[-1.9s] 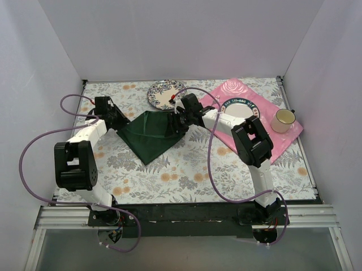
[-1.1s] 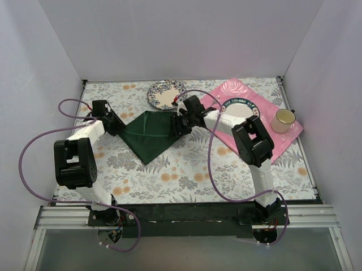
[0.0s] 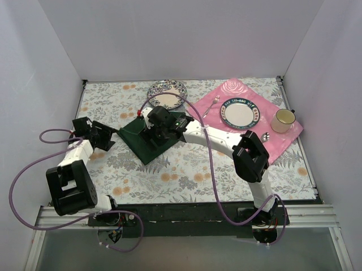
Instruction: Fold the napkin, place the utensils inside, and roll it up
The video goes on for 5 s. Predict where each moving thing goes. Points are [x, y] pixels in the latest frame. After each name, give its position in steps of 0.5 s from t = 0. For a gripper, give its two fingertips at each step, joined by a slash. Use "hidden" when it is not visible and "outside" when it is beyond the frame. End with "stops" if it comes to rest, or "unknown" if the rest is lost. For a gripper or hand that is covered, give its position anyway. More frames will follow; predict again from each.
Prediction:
robot's left gripper: [114, 142]/[117, 131] [120, 147]/[124, 136] [124, 144]/[128, 135] [125, 144]/[126, 140] [124, 144]/[126, 141] [125, 144]/[126, 141] [125, 144]/[126, 141] [125, 144]/[126, 141] [125, 143]/[126, 140] [124, 143]/[126, 139] [122, 145]/[125, 137]
robot's right gripper: [150, 147]/[161, 137] [160, 138]/[173, 129] [159, 142]/[170, 134] [149, 147]/[161, 136] [138, 152]/[148, 140] [135, 155]/[143, 144] [133, 155]/[140, 146] [132, 155]/[138, 146] [133, 153]/[138, 146] [135, 151]/[137, 148] [133, 154]/[139, 146]

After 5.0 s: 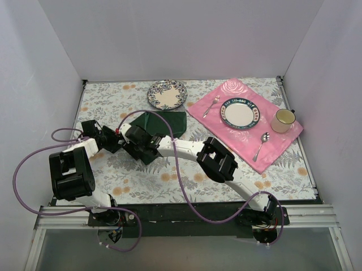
robot's left gripper: [122, 145]/[125, 137] [123, 144]/[126, 137] [123, 144]/[126, 135] [125, 143]/[127, 135] [125, 145]/[127, 138] [122, 148]/[124, 139] [120, 147]/[122, 135] [119, 148]/[122, 134] [124, 149]/[126, 134] [125, 147]/[128, 133] [129, 148]/[131, 134]
robot's right gripper: [133, 154]/[139, 146] [135, 157]/[142, 148] [134, 153]/[141, 143] [136, 155]/[142, 146] [138, 157]/[144, 148] [139, 153]/[144, 145] [140, 154]/[143, 149] [141, 153]/[143, 151] [141, 152]/[141, 152] [141, 150]/[141, 150] [141, 146]/[141, 146]

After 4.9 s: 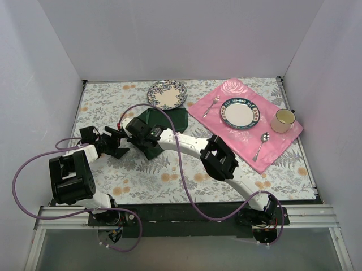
robot's left gripper: [129, 148]/[131, 135] [132, 148]/[134, 136] [135, 146]/[137, 137] [136, 142]/[138, 137] [138, 141]/[138, 140] [138, 144]/[139, 143] [139, 146]/[139, 145] [139, 146]/[139, 145] [138, 146]/[139, 145] [136, 147]/[138, 144] [127, 143]/[132, 132]
robot's right gripper: [141, 146]/[141, 146] [140, 147]/[140, 147] [140, 147]/[140, 147] [140, 148]/[140, 148] [141, 147]/[142, 147] [137, 155]/[144, 144] [138, 159]/[144, 147] [141, 153]/[146, 144] [145, 148]/[145, 148] stops

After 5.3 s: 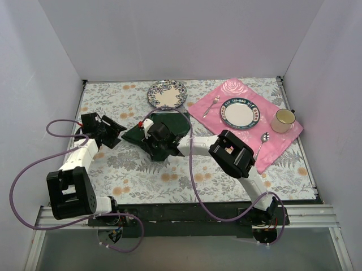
dark green napkin: [159, 133] [161, 134] [163, 134] [164, 134] [165, 134] [166, 134] [167, 133] [167, 132] [168, 130] stops
robot's left gripper: [120, 139]/[126, 129] [124, 148]/[132, 135] [132, 145]/[138, 136] [135, 138]/[137, 134] [133, 136]/[138, 130] [148, 142]/[149, 141] [153, 142]/[154, 141] [155, 143]/[156, 142] [156, 142]/[157, 141] [156, 141]/[157, 141] [155, 139]/[156, 137]
robot's right gripper: [146, 149]/[146, 149] [150, 152]/[150, 152] [150, 152]/[150, 152] [153, 151]/[153, 151] [155, 149]/[155, 149] [156, 148]/[156, 148] [156, 149]/[156, 149] [158, 147]/[160, 147] [162, 147]/[169, 142] [165, 148]/[170, 140] [169, 142]/[170, 141]

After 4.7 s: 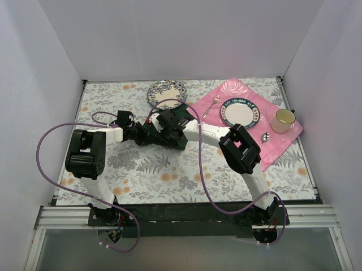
robot's left gripper: [156, 141]/[157, 140] [149, 134]/[153, 129] [150, 139]/[152, 136] [155, 139]/[157, 137] [158, 142]/[159, 141] [159, 141]/[160, 140] stops
robot's right gripper: [168, 144]/[171, 141] [169, 142]/[169, 142] [165, 150]/[165, 150] [165, 152]/[165, 152] [165, 151]/[169, 151] [171, 144]/[178, 140] [182, 148]/[183, 146] [184, 147]/[189, 143] [168, 143]/[173, 134] [164, 149]/[167, 141] [166, 150]/[168, 143]

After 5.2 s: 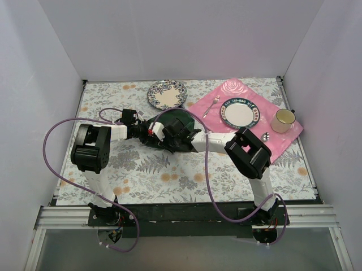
dark green napkin: [171, 131] [171, 130] [160, 141] [161, 143] [162, 144] [164, 145] [164, 145] [165, 143] stops
robot's left gripper: [161, 140]/[162, 140] [159, 140]/[160, 139] [133, 127]/[140, 120] [134, 158]/[142, 146] [144, 162]/[151, 152] [147, 152]/[152, 145] [155, 145]/[156, 145] [156, 151]/[157, 150] [157, 149]/[157, 149] stops
robot's right gripper: [166, 147]/[168, 143] [165, 146]/[165, 146] [153, 156]/[153, 156] [154, 157]/[154, 157] [154, 158]/[154, 158] [155, 158]/[155, 158] [155, 158]/[155, 158] [156, 157]/[156, 157] [157, 155]/[159, 155] [162, 153]/[168, 147] [162, 161]/[165, 152]

